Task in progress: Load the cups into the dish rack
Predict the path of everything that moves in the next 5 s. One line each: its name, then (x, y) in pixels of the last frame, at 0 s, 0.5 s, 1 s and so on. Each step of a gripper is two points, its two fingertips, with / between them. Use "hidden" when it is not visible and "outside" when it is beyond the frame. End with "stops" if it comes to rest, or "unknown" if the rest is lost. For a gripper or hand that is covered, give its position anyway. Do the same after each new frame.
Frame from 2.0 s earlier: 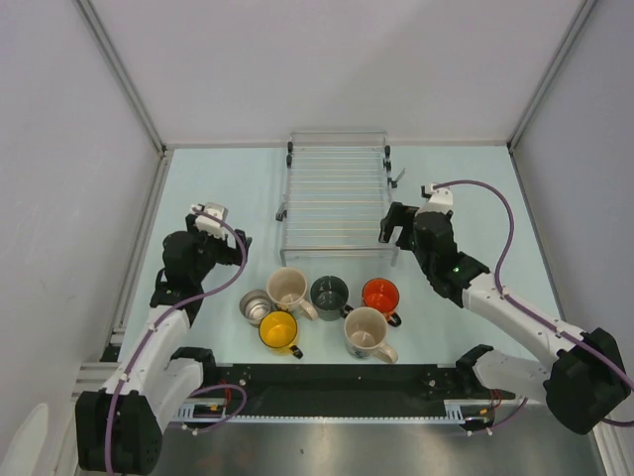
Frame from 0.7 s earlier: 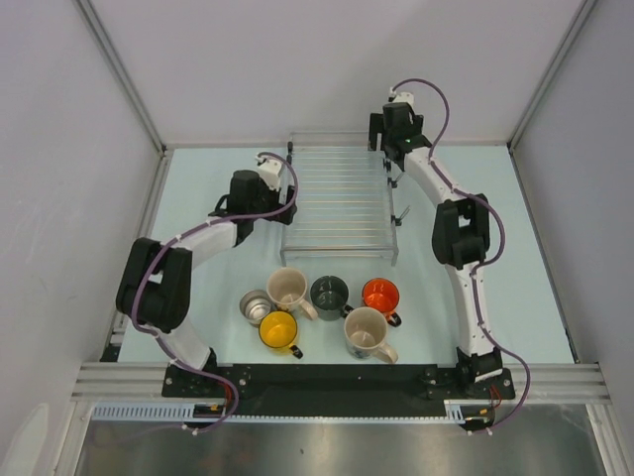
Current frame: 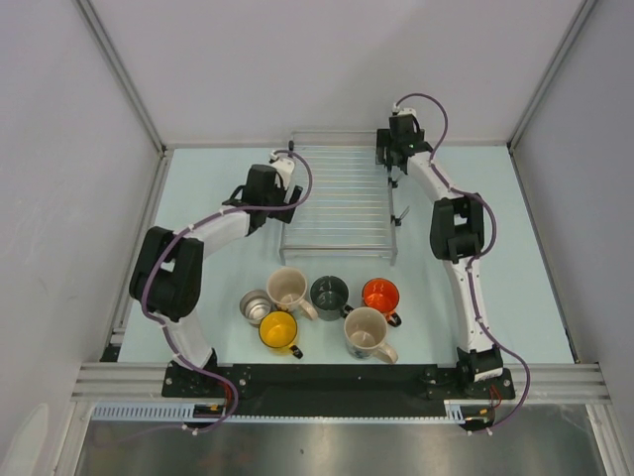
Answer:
wire dish rack: (338, 196) (336, 203) (332, 207) (330, 209) (333, 208) (335, 207) (335, 207) (338, 205) (339, 189) (334, 197) (333, 200)
robot's left gripper: (260, 197)/(288, 209) (255, 195)/(283, 209) (253, 181)/(281, 194) (257, 169)/(284, 182) (247, 153)/(277, 165) (234, 211)/(264, 222) (240, 219)/(270, 227) (250, 219)/(276, 226) (261, 201)/(274, 204) (248, 229)/(259, 233) (244, 254)/(254, 259)
robot's right gripper: (386, 158)/(412, 159) (396, 175)/(419, 174) (406, 199)/(427, 197) (401, 214)/(423, 211) (390, 210)/(421, 206) (398, 171)/(428, 170) (395, 185)/(422, 181) (409, 186)/(412, 186) (413, 196)/(415, 196) (408, 203)/(410, 203) (411, 212)/(413, 212)

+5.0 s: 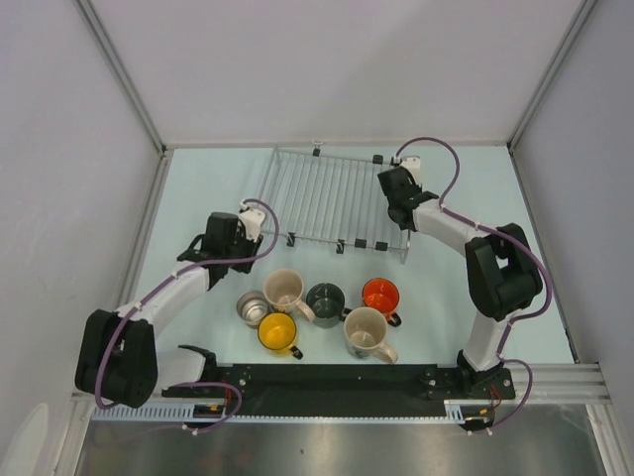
wire dish rack: (333, 200) (333, 200) (333, 200) (333, 200) (331, 203) (326, 218) (326, 224) stops
robot's left gripper: (244, 254)/(254, 259) (237, 186)/(268, 197) (245, 184)/(267, 190) (251, 189)/(270, 195) (262, 196)/(262, 196) (251, 222)/(251, 222) (247, 232)/(253, 234) (233, 226)/(259, 237) (206, 220)/(242, 234) (208, 235)/(243, 248) (203, 234)/(238, 245)
robot's right gripper: (411, 212)/(413, 212) (412, 212)/(414, 212) (411, 212)/(413, 212) (411, 212)/(413, 212) (410, 214)/(412, 214) (405, 221)/(407, 221) (405, 228)/(407, 227) (400, 238)/(430, 237) (360, 220)/(397, 213) (295, 265)/(315, 250) (290, 279)/(300, 270)

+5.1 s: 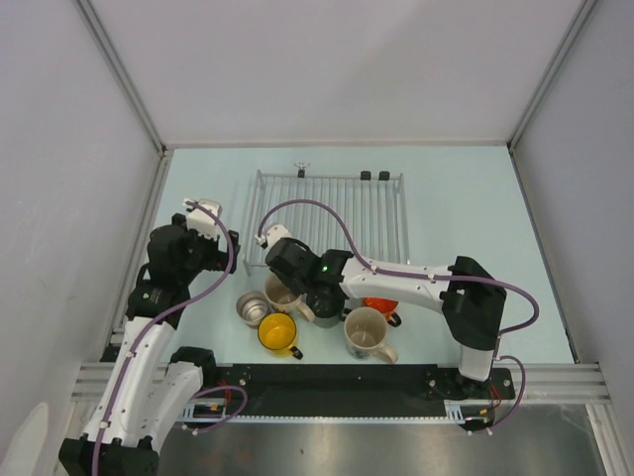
cream mug with red coral pattern: (285, 293) (289, 286) (297, 272) (314, 225) (296, 212) (290, 212) (285, 218) (280, 225) (276, 225) (273, 229) (271, 225)
robot's left gripper: (203, 235)/(238, 246) (203, 235)/(238, 245) (208, 230)/(242, 241) (226, 214)/(254, 231) (258, 218)/(262, 232) (263, 228)/(264, 244) (266, 229)/(267, 245) (266, 231)/(267, 245) (262, 229)/(265, 243) (257, 227)/(261, 243) (245, 214)/(250, 228)
robot's right gripper: (291, 280)/(299, 274) (291, 280)/(294, 278) (304, 256)/(307, 254) (329, 213)/(331, 214) (311, 200)/(312, 201) (302, 202)/(303, 203) (294, 209)/(294, 210) (286, 217)/(286, 218) (282, 217)/(282, 218) (289, 213)/(289, 217) (318, 202)/(319, 208)

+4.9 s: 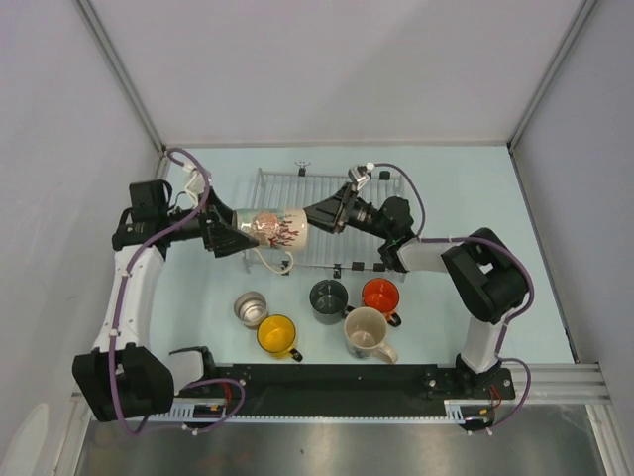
cream mug with red coral pattern: (270, 231) (272, 212) (279, 186) stops
cream mug with blue pattern: (368, 333) (368, 333) (368, 333) (368, 333) (368, 333) (368, 333) (368, 333) hidden (368, 333) (368, 331) (354, 298)
robot's left gripper: (253, 225)/(258, 240) (248, 193)/(255, 207) (253, 171)/(274, 179) (267, 179)/(291, 191) (263, 178)/(288, 190) (259, 174)/(288, 188) (240, 183)/(272, 202) (238, 226)/(267, 247) (238, 229)/(267, 251) stops
robot's right gripper: (301, 210)/(302, 215) (320, 195)/(326, 199) (330, 207)/(341, 207) (335, 229)/(347, 227) (339, 230)/(351, 229) (339, 231)/(353, 229) (319, 266)/(337, 257) (337, 322)/(354, 310) (344, 342)/(359, 331) (343, 337)/(349, 334) (339, 327)/(341, 325)

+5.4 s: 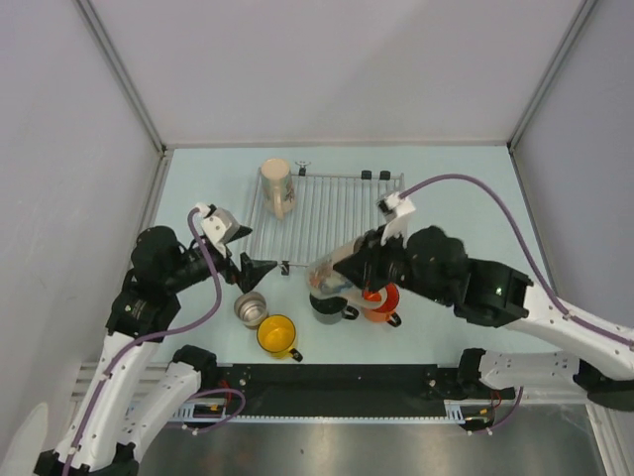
cream mug with blue pattern: (343, 273) (339, 240) (325, 237) (311, 235) (302, 234) (299, 235) (299, 236) (296, 232) (327, 201) (351, 193) (358, 192)
robot's left gripper: (253, 231)/(277, 260) (286, 231)/(293, 255) (293, 229)/(298, 248) (295, 227)/(297, 246) (290, 225)/(294, 243) (290, 226)/(293, 240) (290, 231)/(292, 245) (286, 227)/(289, 240) (314, 195)/(333, 208) (343, 177)/(361, 195) (347, 193)/(363, 213)
robot's right gripper: (336, 264)/(339, 262) (338, 223)/(339, 223) (331, 215)/(332, 215) (319, 219)/(319, 219) (312, 218)/(311, 219) (307, 217)/(306, 218) (308, 216)/(306, 218) (347, 203)/(346, 204) (372, 213)/(376, 212) (374, 243)/(382, 240) (375, 250)/(383, 248)

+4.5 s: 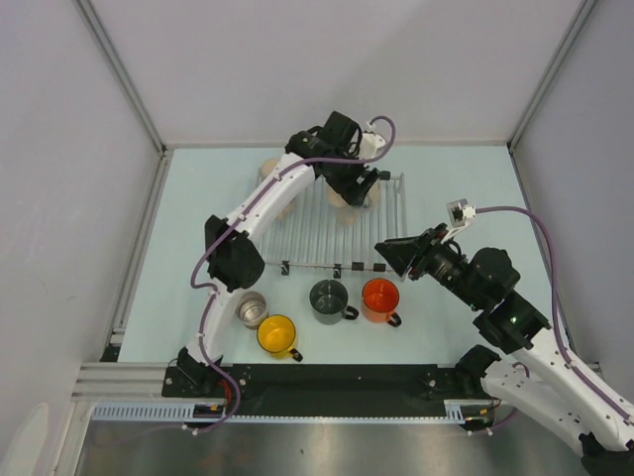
cream mug with blue pattern: (353, 192) (359, 192) (365, 191) stops
orange mug: (380, 300) (380, 300) (380, 300) (380, 300) (380, 300) (380, 300) (380, 300) (380, 301) (374, 289) (361, 258) (345, 244)
robot's left gripper: (344, 184)/(362, 203) (347, 193)/(363, 214) (346, 193)/(365, 216) (327, 185)/(348, 208) (254, 230)/(278, 256) (251, 239)/(275, 266) (252, 240)/(276, 268) (252, 243)/(276, 270) (254, 243)/(278, 271) (278, 231)/(294, 256) (304, 233)/(309, 249)
robot's right gripper: (376, 244)/(384, 241) (375, 250)/(383, 248) (374, 254)/(382, 252) (369, 257)/(378, 254) (332, 288)/(343, 280) (362, 294)/(374, 289) (363, 305)/(374, 301) (360, 306)/(368, 303) (360, 300)/(360, 299) (361, 250)/(362, 250) (341, 238)/(341, 238)

